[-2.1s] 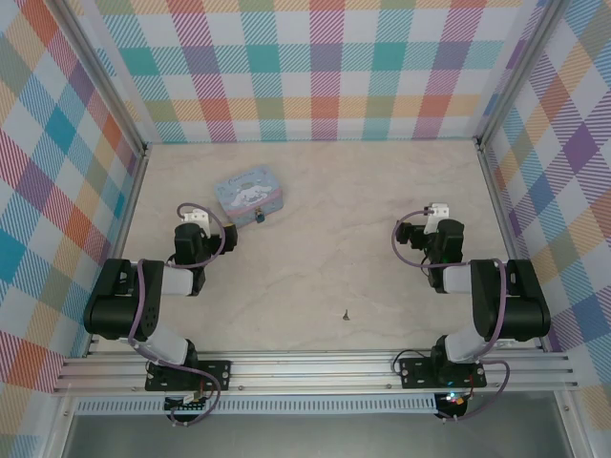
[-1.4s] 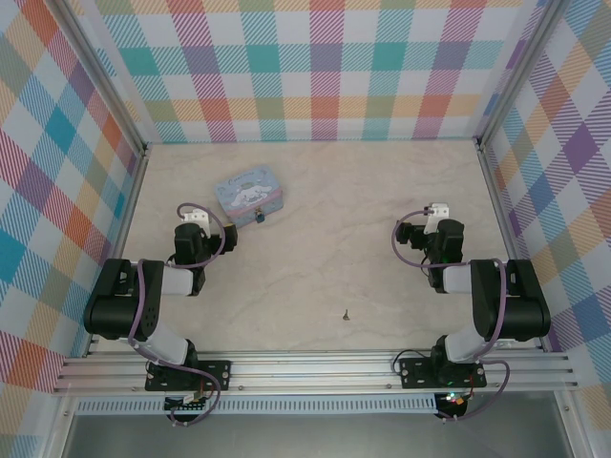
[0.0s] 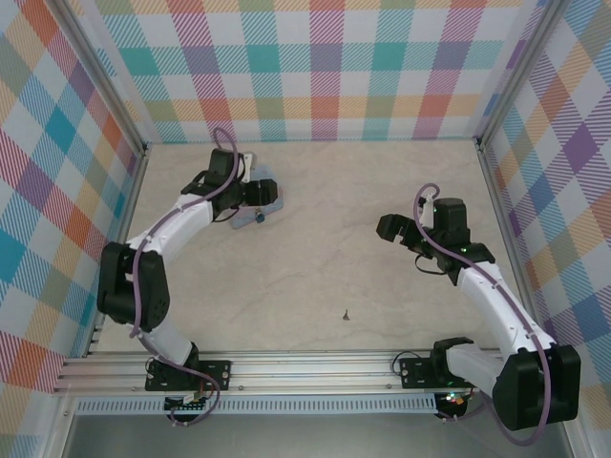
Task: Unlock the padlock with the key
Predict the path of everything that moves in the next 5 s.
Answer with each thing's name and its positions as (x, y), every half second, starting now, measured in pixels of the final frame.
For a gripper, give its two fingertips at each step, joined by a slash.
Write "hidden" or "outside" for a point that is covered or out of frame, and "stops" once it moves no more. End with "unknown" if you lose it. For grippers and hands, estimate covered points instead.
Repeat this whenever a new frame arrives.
blue cartoon tin box: (249, 197) (249, 197) (251, 197) (264, 204) (283, 215) (299, 223) stops
small blue padlock: (260, 217) (260, 217) (261, 217) (267, 224) (276, 236) (283, 245) stops
robot's left gripper: (251, 192)/(273, 191) (264, 185)/(284, 185) (272, 188)/(291, 190) (283, 209)/(303, 212) (301, 229)/(320, 233) (303, 227)/(328, 232) (264, 195)/(298, 200) (241, 210)/(275, 212) (234, 212)/(268, 213) stops
robot's right gripper: (381, 225)/(408, 234) (381, 225)/(408, 234) (381, 225)/(408, 235) (381, 225)/(408, 235) (380, 231)/(407, 241) (377, 241)/(404, 252) (346, 297)/(369, 302) (338, 312)/(356, 314) (339, 314)/(353, 316) stops

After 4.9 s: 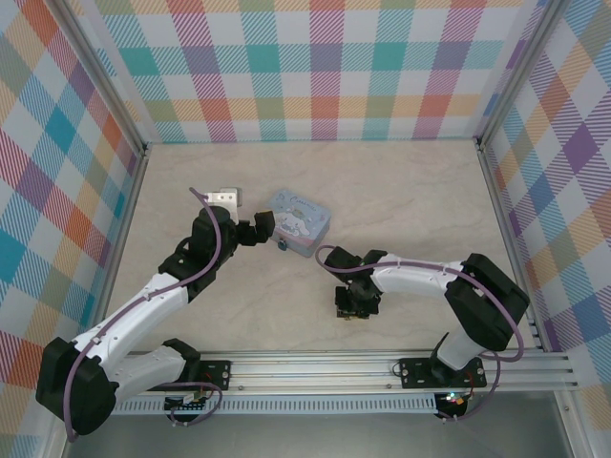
small metal key: (347, 316) (348, 319) (348, 325) (347, 330) (347, 336) (347, 337) (348, 337) (349, 337) hidden (306, 235) hidden
robot's left gripper: (232, 211)/(266, 212) (232, 211)/(266, 211) (231, 211)/(265, 211) (252, 223)/(280, 220) (250, 223)/(280, 219) (248, 221)/(277, 217) (247, 221)/(277, 218) (247, 222)/(277, 219) (257, 218)/(283, 218) (293, 212)/(301, 220) (308, 222)/(310, 229)
robot's right gripper: (344, 316)/(353, 317) (346, 318)/(351, 319) (351, 325)/(356, 325) (346, 303)/(352, 303) (343, 326)/(356, 326) (342, 338)/(354, 337) (345, 339)/(352, 338) (348, 337)/(350, 337) (337, 286)/(337, 286) (310, 243)/(310, 242) (305, 242)/(306, 242)

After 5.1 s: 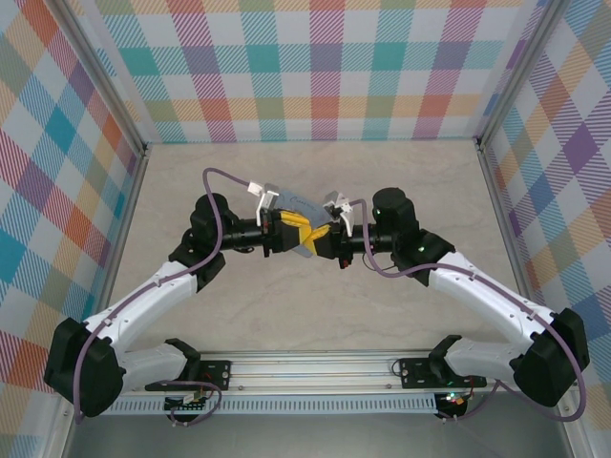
small metal key: hidden hidden hidden hidden hidden hidden hidden hidden (322, 234) (330, 250) (322, 244)
robot's left gripper: (309, 224)/(311, 230) (311, 227)/(312, 227) (311, 226)/(312, 228) (313, 227)/(313, 227) (315, 221)/(315, 221) (317, 220)/(317, 220) (316, 217)/(317, 217) (317, 216)/(317, 216) (282, 191)/(298, 202) (241, 223)/(264, 219) (248, 224)/(266, 220)
robot's right gripper: (305, 242)/(306, 241) (307, 237)/(308, 237) (309, 233)/(309, 233) (312, 234)/(315, 228) (328, 229)/(331, 218) (315, 232)/(316, 223) (313, 231)/(313, 227) (314, 229)/(314, 228) (325, 240)/(325, 240) (332, 257)/(333, 257) (322, 251)/(322, 251)

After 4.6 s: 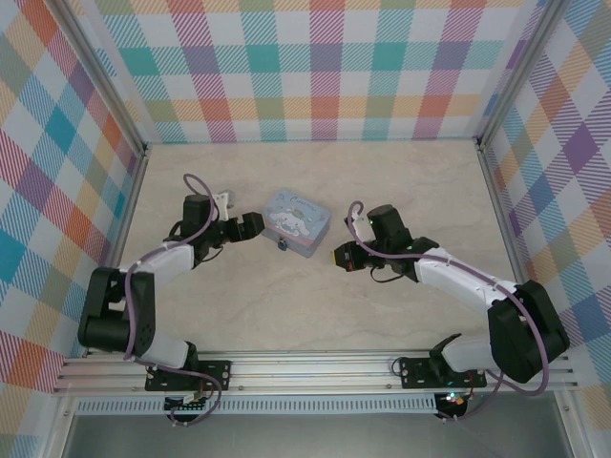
small metal key: (331, 254) (320, 242) (309, 230) (298, 219) stops
robot's left gripper: (241, 225)/(262, 221) (249, 227)/(267, 223) (260, 234)/(276, 231) (269, 239)/(284, 237) (278, 242)/(291, 243) (285, 245)/(296, 246) (288, 246)/(296, 246) (289, 244)/(297, 242) (290, 242)/(296, 240) (290, 241)/(293, 239) (290, 238)/(292, 237)
robot's right gripper: (333, 258)/(333, 258) (315, 243)/(315, 243) (297, 219)/(298, 219) stops

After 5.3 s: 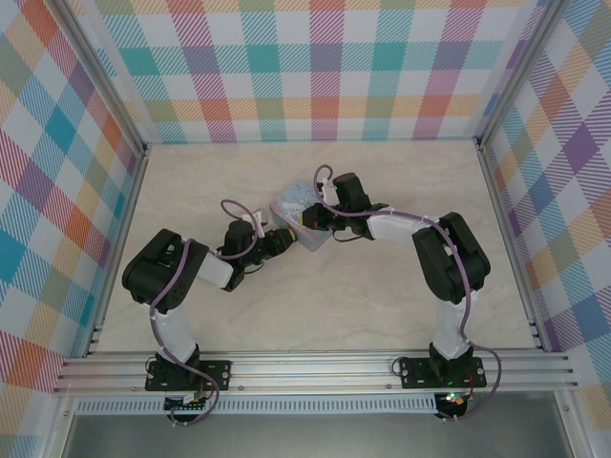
small blue padlock: hidden hidden hidden (300, 229) (302, 231) (303, 233) (304, 234) (305, 235) (306, 237) (304, 242) (302, 246)
small metal key: (300, 217) (300, 217) (309, 230) (314, 239) (312, 244) (310, 248) (309, 250) (311, 251) (314, 251) (311, 254) (308, 257)
robot's left gripper: (290, 236)/(294, 234) (294, 235)/(295, 234) (294, 227)/(295, 226) (302, 232)/(303, 231) (303, 233)/(304, 232) (304, 235)/(305, 234) (304, 235)/(305, 235) (305, 237)/(306, 236) (306, 237)/(307, 237) (305, 241)/(306, 240) (300, 248)/(301, 248)
robot's right gripper: (300, 220)/(301, 220) (300, 221)/(301, 221) (315, 217)/(315, 217) (314, 250)/(314, 250) (313, 258)/(313, 258) (311, 256)/(311, 256) (311, 253)/(312, 254) (314, 256)/(314, 256) (317, 253)/(318, 252) (313, 261)/(313, 261) (308, 262)/(308, 262)

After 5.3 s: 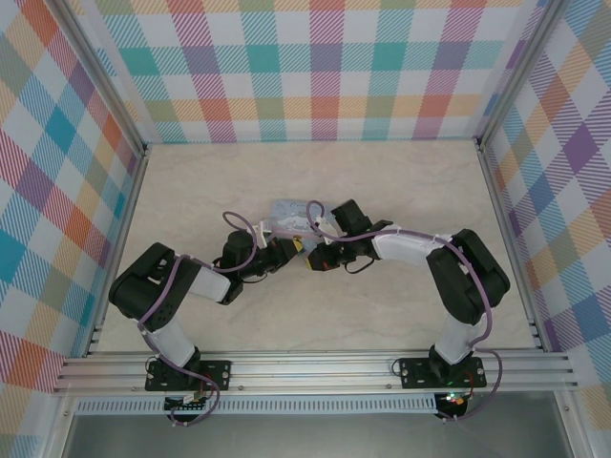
small metal key: (305, 260) (304, 258) (305, 256) (305, 254) (303, 251) (304, 249) stops
robot's right gripper: (308, 266)/(309, 266) (307, 263)/(307, 263) (308, 260)/(308, 260) (307, 258)/(308, 258) (306, 253)/(306, 253) (306, 250)/(307, 250) (309, 249)/(309, 249) (313, 249)/(313, 249) (315, 243)/(315, 243) (310, 248)/(310, 249) (308, 247)/(308, 247)

